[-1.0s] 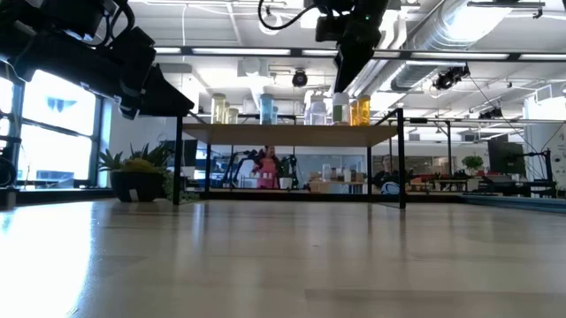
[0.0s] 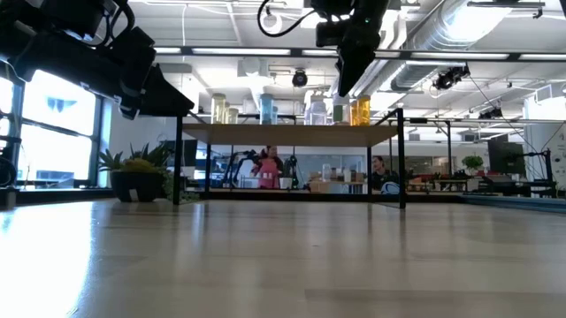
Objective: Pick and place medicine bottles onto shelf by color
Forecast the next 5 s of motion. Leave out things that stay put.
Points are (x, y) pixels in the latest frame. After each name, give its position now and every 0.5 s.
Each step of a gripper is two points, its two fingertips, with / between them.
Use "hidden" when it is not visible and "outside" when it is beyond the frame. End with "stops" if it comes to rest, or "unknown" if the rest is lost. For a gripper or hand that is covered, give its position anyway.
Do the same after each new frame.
white bottle with green label: (341, 109) (333, 108) (326, 107) (323, 108) (322, 110) stops
robot's left gripper: (188, 112)/(195, 107) (188, 112)/(195, 107) (188, 112)/(195, 107) (188, 112)/(195, 107) (188, 112)/(195, 107) (188, 112)/(195, 108) (188, 113)/(194, 109) (187, 116)/(193, 112) (190, 109)/(194, 104) (175, 101)/(178, 94) (161, 124)/(163, 117)
robot's right gripper: (342, 97)/(340, 100) (341, 102)/(340, 104) (329, 99)/(329, 101) (323, 98)/(323, 101) (323, 102)/(324, 103) (318, 100)/(320, 102) (317, 99)/(319, 101) (315, 96)/(317, 98) (320, 72)/(321, 75) (353, 48)/(350, 56) (402, 46)/(396, 58)

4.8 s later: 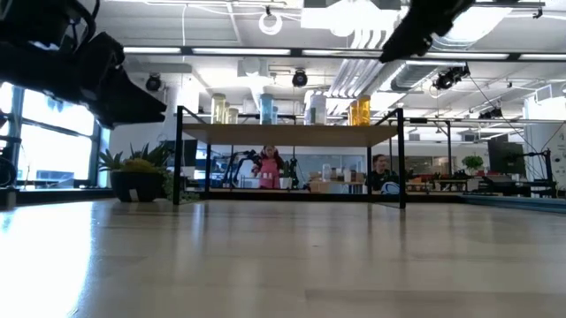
robot's left gripper: (165, 116)/(168, 109) (161, 112)/(161, 103) stops
robot's right gripper: (381, 54)/(379, 63) (431, 50)/(424, 63) (458, 44)/(446, 58) (457, 74)/(446, 87) stops

